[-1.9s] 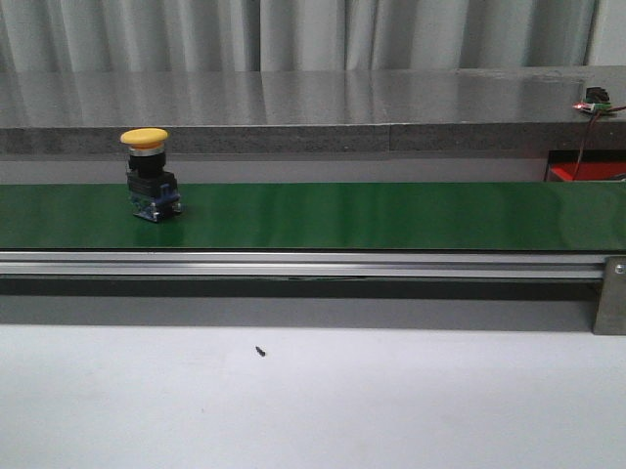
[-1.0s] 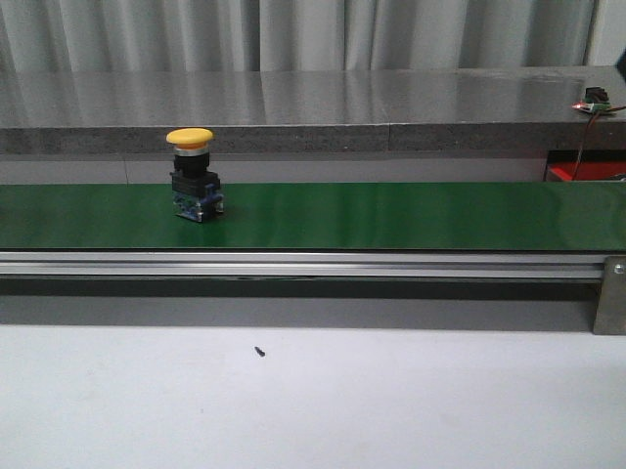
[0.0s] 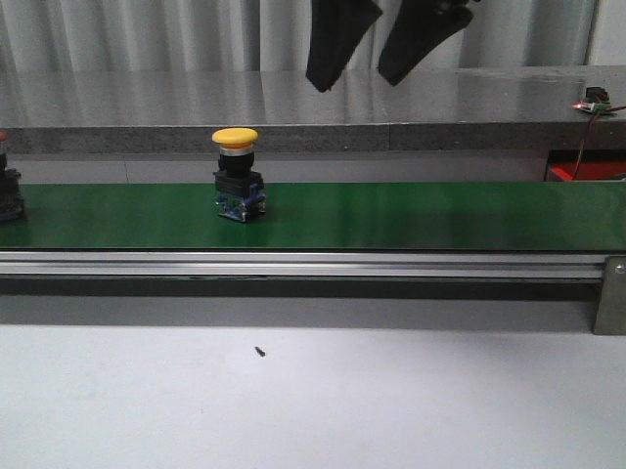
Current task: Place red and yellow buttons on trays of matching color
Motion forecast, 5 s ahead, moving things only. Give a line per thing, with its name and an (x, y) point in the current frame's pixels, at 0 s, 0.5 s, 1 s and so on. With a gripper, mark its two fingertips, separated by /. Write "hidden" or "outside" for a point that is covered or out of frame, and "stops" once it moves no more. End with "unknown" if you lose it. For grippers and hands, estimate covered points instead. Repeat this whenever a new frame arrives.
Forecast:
yellow push button: (239, 174) (262, 174) (285, 174) (306, 174) (308, 171) hidden hidden hidden hidden hidden hidden
red push button: (9, 181) (20, 177) (38, 177) (59, 177) (81, 177) (104, 177) (126, 177) (149, 177) (173, 177) (196, 177) (219, 177)
robot's right gripper: (331, 83)/(387, 82) (308, 154)/(351, 139) (298, 173)/(339, 157) (301, 169)/(333, 156) (307, 157)/(333, 148) (426, 118)/(457, 113) outside outside stops

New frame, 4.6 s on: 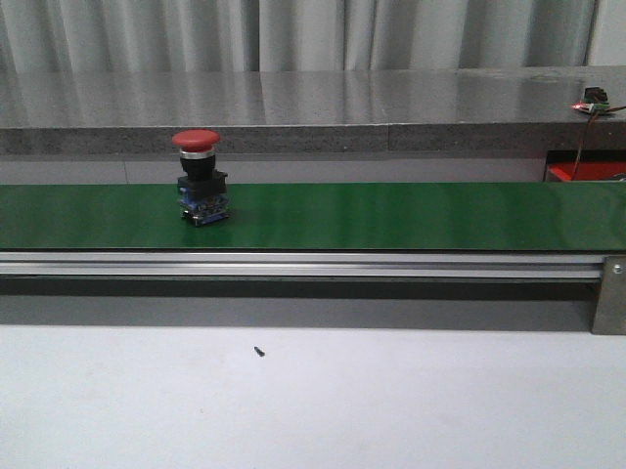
red push button: (201, 177) (224, 177) (248, 177) (272, 177) (298, 177) (323, 177) (350, 177) (368, 176) (441, 152) (555, 114) (624, 91)
robot's right gripper: outside outside outside outside (562, 30)/outside (426, 84)/(484, 87) (369, 156)/(420, 152) (359, 179)/(407, 173) (367, 173)/(395, 170) (518, 66)/(549, 66) outside

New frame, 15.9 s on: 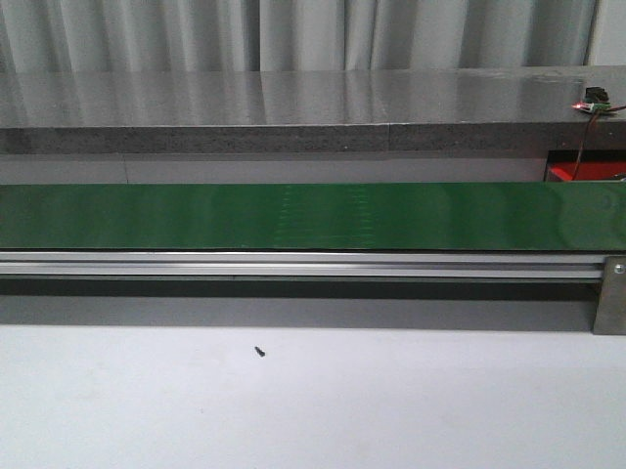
yellow push button: hidden hidden (2, 186) (7, 173) (22, 169) (39, 168) (59, 167) (80, 167) (101, 167) (123, 167) (149, 167)

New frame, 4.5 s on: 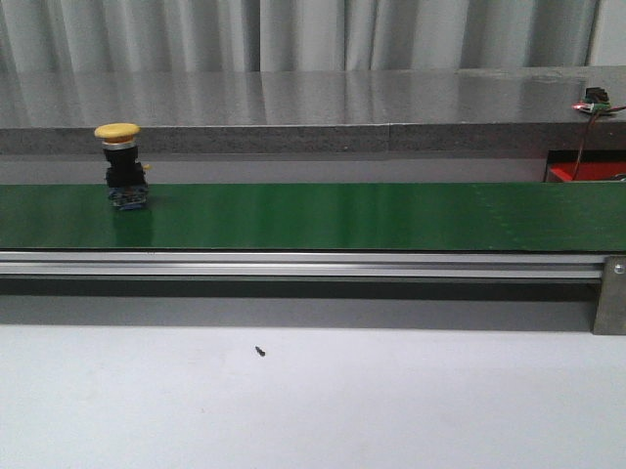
yellow push button: (123, 167) (149, 167) (173, 167) (194, 167) (216, 167) (237, 167) (255, 167) (276, 167) (300, 166) (322, 166) (337, 167)
yellow push button: hidden hidden hidden hidden hidden (9, 189) (18, 185) (34, 184) (56, 184) (80, 184) (105, 184)
robot's right gripper: outside outside outside outside outside outside outside (483, 57)/(483, 57) (333, 95)/(386, 100) (317, 143)/(370, 146) (319, 154)/(364, 156)

